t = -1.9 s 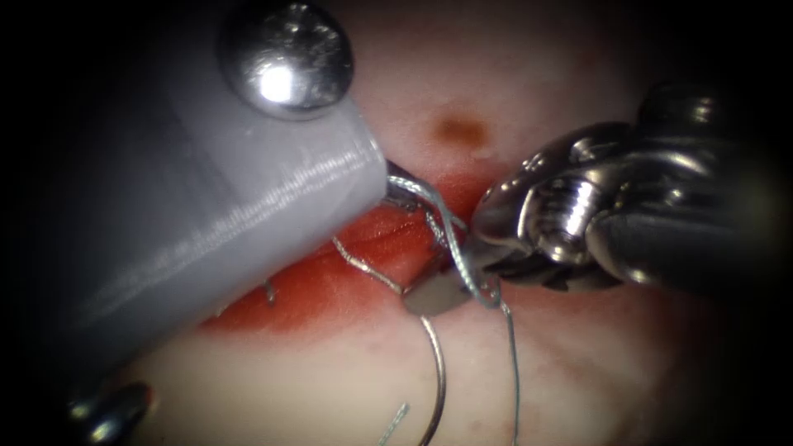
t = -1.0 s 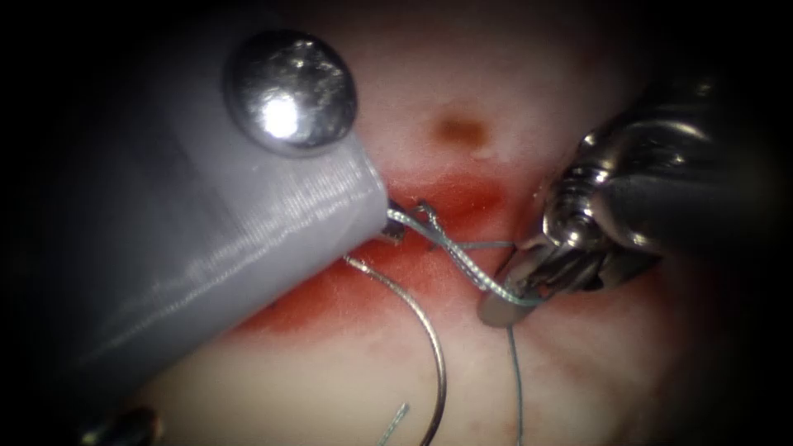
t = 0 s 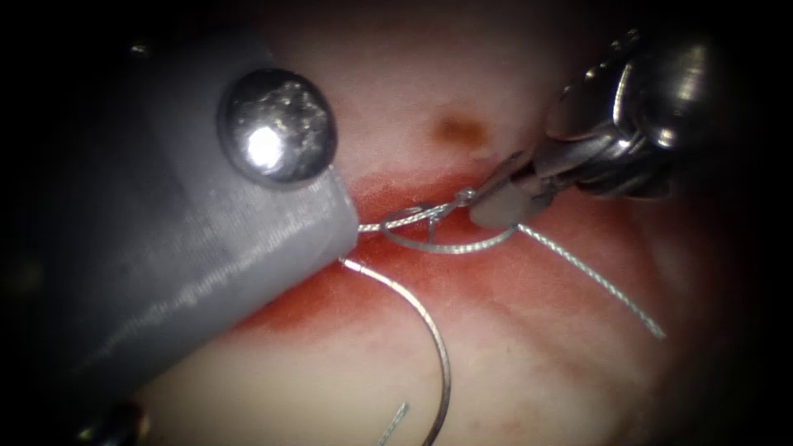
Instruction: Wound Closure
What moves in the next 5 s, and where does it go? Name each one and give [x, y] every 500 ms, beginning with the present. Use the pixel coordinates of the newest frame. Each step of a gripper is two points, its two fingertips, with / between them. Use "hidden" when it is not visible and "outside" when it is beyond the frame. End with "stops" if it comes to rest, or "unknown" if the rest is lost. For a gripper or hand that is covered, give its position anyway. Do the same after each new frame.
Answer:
braided suture thread: [475, 242] [446, 177] [428, 164] [403, 198] [409, 213] [411, 234] [411, 244] [413, 245] [418, 242] [431, 224] [429, 203]
curved metal needle: [434, 332] [380, 346] [390, 331] [390, 343] [394, 348] [406, 410] [412, 436] [414, 436] [416, 435] [423, 428] [425, 427]
left gripper: [361, 223]/[356, 237] [304, 253]/[300, 265] [202, 294]/[200, 307] [207, 353]/[206, 368] outside outside outside outside outside outside [352, 256]/[347, 282]
right gripper: [477, 221]/[471, 208] [524, 89]/[520, 74] [555, 42]/[553, 35] [509, 42]/[506, 33] [446, 22]/[442, 15] [450, 55]/[451, 46] [454, 70]/[458, 60] [460, 70]/[465, 59] [468, 73]/[480, 49] [463, 100]/[495, 35] [402, 163]/[401, 146]

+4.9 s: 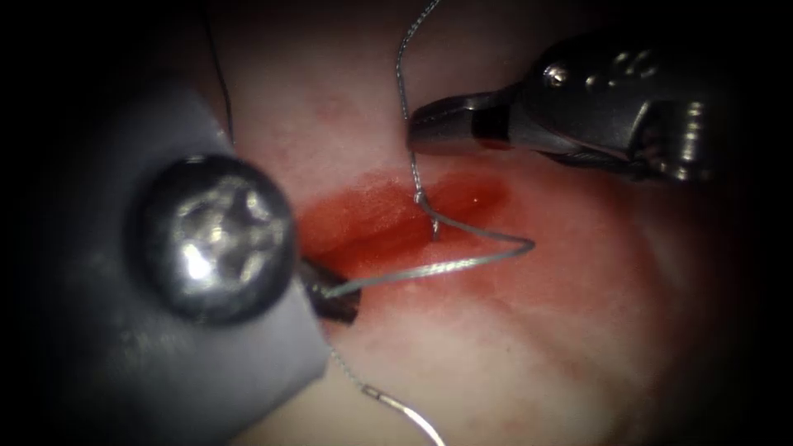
braided suture thread: [431, 213] [419, 161] [419, 161] [417, 168] [414, 168] [407, 140] [407, 138] [411, 160] [410, 162] [418, 163] [413, 168]
left gripper: [359, 291]/[353, 318] [325, 116]/[322, 138] [341, 116]/[338, 134] [346, 136]/[343, 153] [351, 151]/[347, 167] [351, 147]/[349, 162] [361, 173]/[359, 188] [376, 222]/[375, 237] [378, 233]/[377, 248] [366, 238]/[365, 253] [356, 233]/[355, 248]
right gripper: [410, 141]/[410, 124] [369, 251]/[367, 237] [356, 253]/[351, 238] [322, 218]/[320, 200] [297, 180]/[298, 161] [306, 133]/[312, 120] [332, 100]/[348, 91] [352, 100]/[401, 82] [350, 103]/[405, 82] [394, 93]/[402, 85] [405, 95]/[436, 79]

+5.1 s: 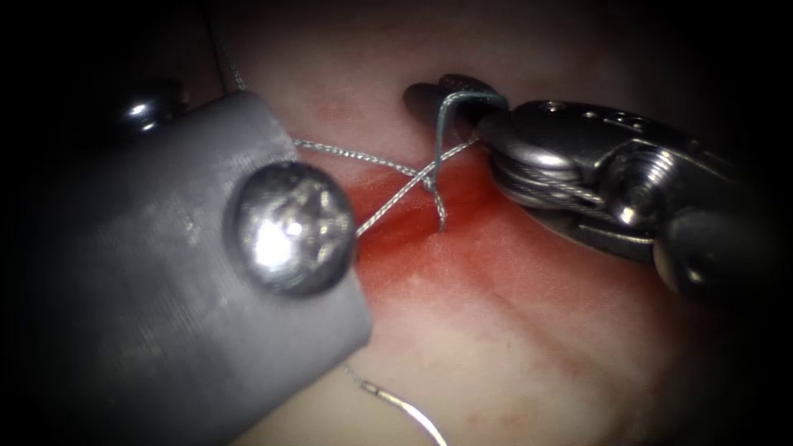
braided suture thread: [411, 168] [378, 177] [337, 200] [331, 190] [362, 179] [402, 204] [428, 228] [426, 238] [426, 240] [424, 234] [421, 219]
left gripper: [356, 232]/[354, 247] [362, 263]/[361, 278] [379, 286]/[378, 300] [373, 280]/[372, 294] [345, 234]/[343, 248] [341, 116]/[338, 127] [336, 53]/[332, 61] [296, 25]/[292, 35] [284, 6]/[280, 16] stops
right gripper: [405, 95]/[442, 78] [338, 165]/[357, 140] [300, 213]/[315, 173] [295, 205]/[299, 189] [340, 187]/[341, 175] [395, 264]/[392, 251] [426, 329]/[420, 316] [438, 351]/[431, 339] [458, 353]/[450, 344] [455, 343]/[449, 333] [468, 302]/[463, 292]

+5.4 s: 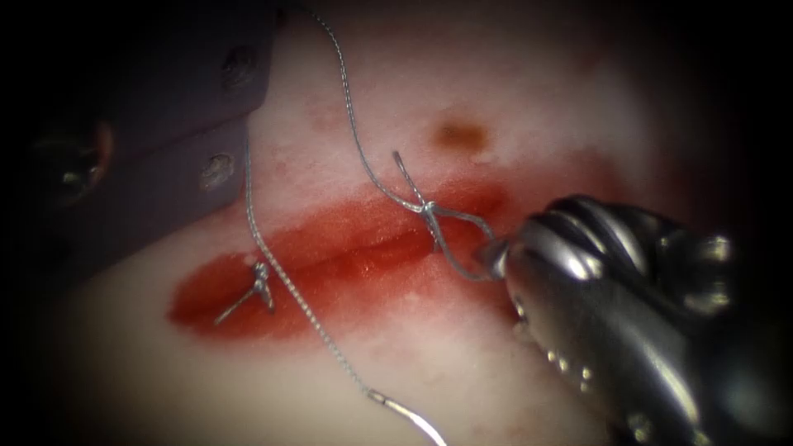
braided suture thread: [419, 206] [419, 206] [419, 206] [419, 206] [420, 206] [423, 206] [423, 206] [425, 212] [431, 227] [423, 240] [415, 249]
left gripper: [286, 4]/[283, 14] [288, 7]/[284, 17] [290, 11]/[286, 21] [292, 13]/[288, 23] [293, 14]/[289, 24] [295, 15]/[291, 25] [296, 15]/[292, 25] [293, 15]/[290, 25] [286, 16]/[283, 26] [276, 23]/[272, 35] [272, 29]/[267, 42]
right gripper: [481, 264]/[478, 253] [490, 309]/[496, 209] [437, 282]/[459, 159] [396, 295]/[427, 195] [403, 331]/[435, 241] [422, 311]/[455, 219] [430, 287]/[458, 216] [439, 305]/[454, 263] [462, 389]/[463, 366] [462, 434]/[458, 421] [456, 444]/[452, 434]

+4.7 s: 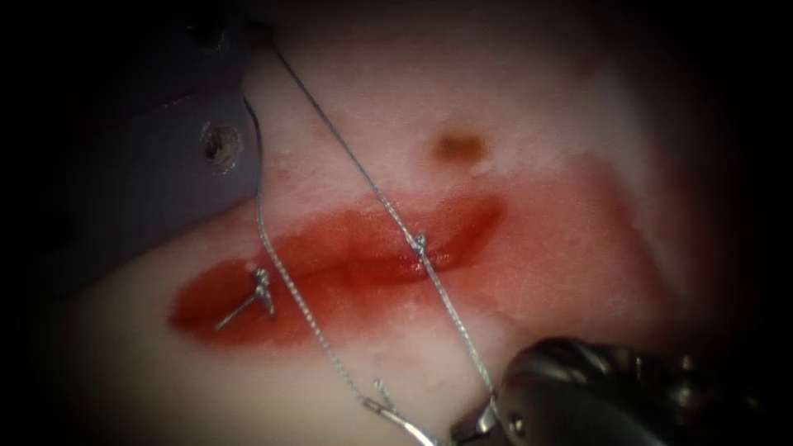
braided suture thread: [415, 245] [415, 251] [416, 256] [424, 238] [431, 221] [434, 222] [437, 224] [439, 225] [439, 225] [441, 228] [472, 304]
right gripper: [456, 442]/[452, 430] [456, 444]/[452, 437] [463, 444]/[458, 441] [470, 401]/[472, 322] [477, 357]/[486, 203] [441, 306]/[458, 171] [406, 256]/[429, 139] [371, 220]/[399, 117] [338, 207]/[366, 109] [314, 206]/[342, 111] [314, 167]/[319, 152]

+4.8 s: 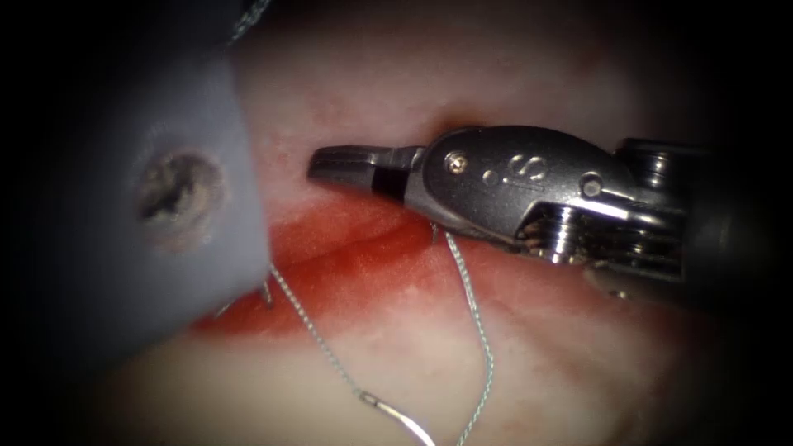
braided suture thread: [472, 304] [472, 304] [472, 304] [472, 304] [472, 304] [472, 295] [470, 300] [469, 301] [466, 301] [459, 300] [448, 252]
curved metal needle: [418, 430] [418, 430] [418, 430] [418, 430] [420, 430] [429, 400] [433, 416] [436, 425] [437, 428] [457, 425] [507, 386]
suture thread offcut: [252, 17] [223, 17] [328, 181] [328, 181] [328, 181] [326, 118] [321, 135] [318, 145] [317, 150] [317, 155] [327, 158]
left gripper: outside outside [226, 31]/[243, 105] [286, 115]/[237, 311] [401, 248]/[379, 399] [470, 115]/[447, 233] [482, 163]/[459, 268] [493, 213]/[474, 285] [498, 258]/[479, 313] [497, 297]/[488, 328] [485, 246]/[483, 262]
right gripper: [309, 171]/[313, 156] [322, 162]/[327, 146] [540, 144]/[546, 121] [527, 188]/[548, 121] [522, 182]/[543, 119] [525, 180]/[546, 120] [527, 180]/[551, 118] [528, 179]/[550, 119] [527, 178]/[549, 119] [527, 178]/[549, 119] [526, 196]/[551, 117]

